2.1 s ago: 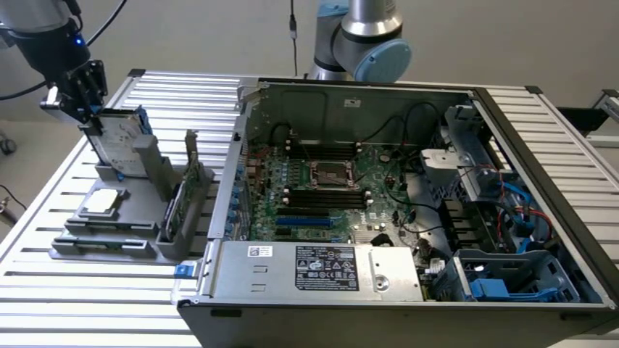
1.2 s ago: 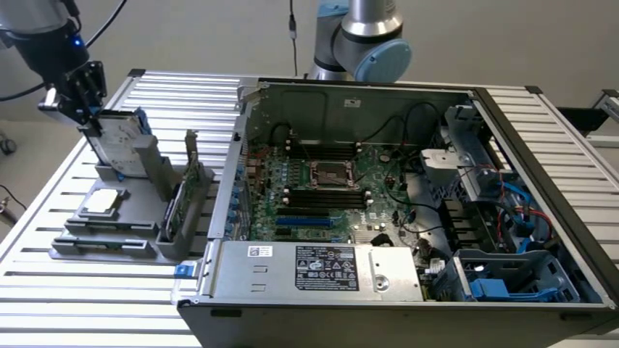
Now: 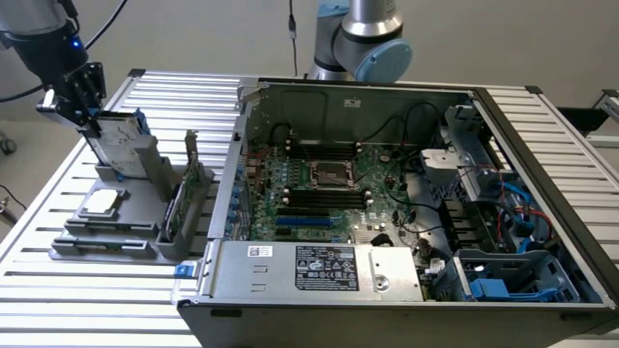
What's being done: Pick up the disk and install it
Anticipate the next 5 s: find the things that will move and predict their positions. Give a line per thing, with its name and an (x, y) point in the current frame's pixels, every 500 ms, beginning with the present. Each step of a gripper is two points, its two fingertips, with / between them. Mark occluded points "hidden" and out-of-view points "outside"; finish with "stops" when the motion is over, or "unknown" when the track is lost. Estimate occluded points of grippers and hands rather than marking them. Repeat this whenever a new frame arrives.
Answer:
hard disk in blue caddy: (125, 148) (125, 148) (125, 148) (125, 148) (124, 147) (124, 146) (123, 144) (122, 141) (119, 137) (115, 128) (112, 118)
gripper: (104, 130)/(98, 139) (104, 130)/(98, 139) (104, 130)/(98, 139) (104, 130)/(98, 139) (103, 130)/(97, 138) (103, 128)/(97, 137) (103, 127)/(97, 136) (102, 124)/(96, 133) (100, 119)/(94, 128) (96, 112)/(89, 121) (92, 101)/(85, 110)

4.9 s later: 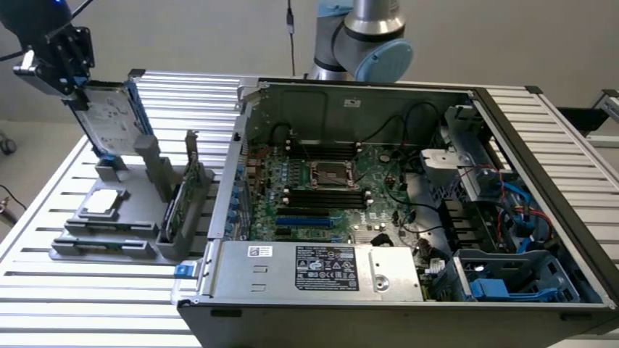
hard disk in blue caddy: (112, 120) (112, 109) (119, 98) (127, 86) (136, 75) (146, 62) (157, 49) (171, 39) (186, 34) (201, 35) (218, 39)
gripper: (92, 103)/(86, 112) (91, 92)/(84, 100) (96, 80)/(89, 88) (105, 68)/(97, 76) (113, 55)/(106, 63) (122, 41)/(115, 50) (132, 27)/(125, 35) (143, 11)/(136, 19) (157, 2)/(150, 10) (175, 5)/(169, 13) (193, 9)/(188, 17)

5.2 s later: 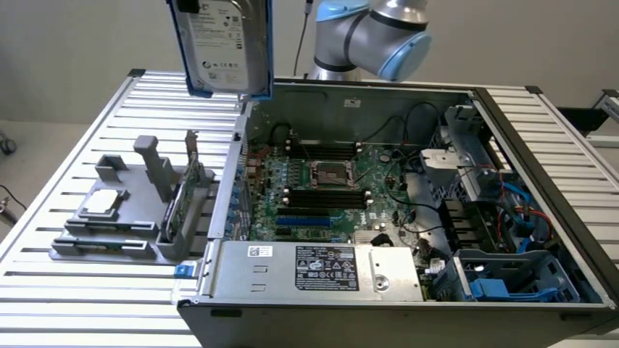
hard disk in blue caddy: (224, 41) (238, 48) (250, 56) (261, 65) (272, 74) (289, 83) (308, 92) (326, 102) (346, 110) (368, 117) (392, 123)
gripper: (200, 11)/(195, 20) (214, 20)/(210, 29) (225, 30)/(221, 40) (236, 41)/(232, 51) (248, 53)/(245, 64) (262, 64)/(260, 76) (279, 75)/(277, 87) (299, 84)/(298, 97) (320, 91)/(320, 104) (341, 96)/(343, 110) (363, 101)/(366, 115)

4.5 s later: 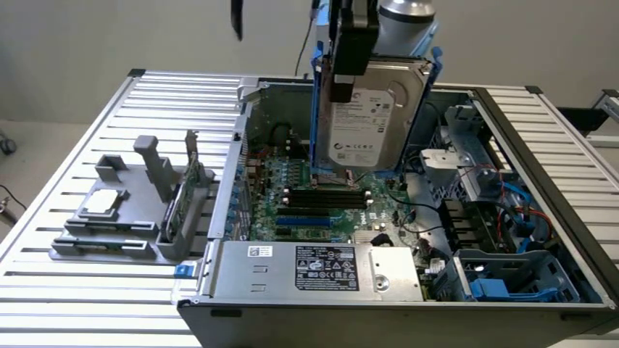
hard disk in blue caddy: (368, 117) (392, 123) (416, 129) (439, 134) (463, 140) (483, 150) (498, 162) (508, 176) (521, 190) (542, 199) (557, 207)
gripper: (341, 96)/(343, 110) (363, 101)/(366, 115) (386, 107)/(390, 121) (409, 113)/(414, 127) (433, 119)/(439, 134) (452, 129)/(459, 145) (464, 142)/(472, 160) (475, 157)/(484, 176) (488, 173)/(499, 194) (513, 180)/(525, 203) (525, 189)/(537, 211)

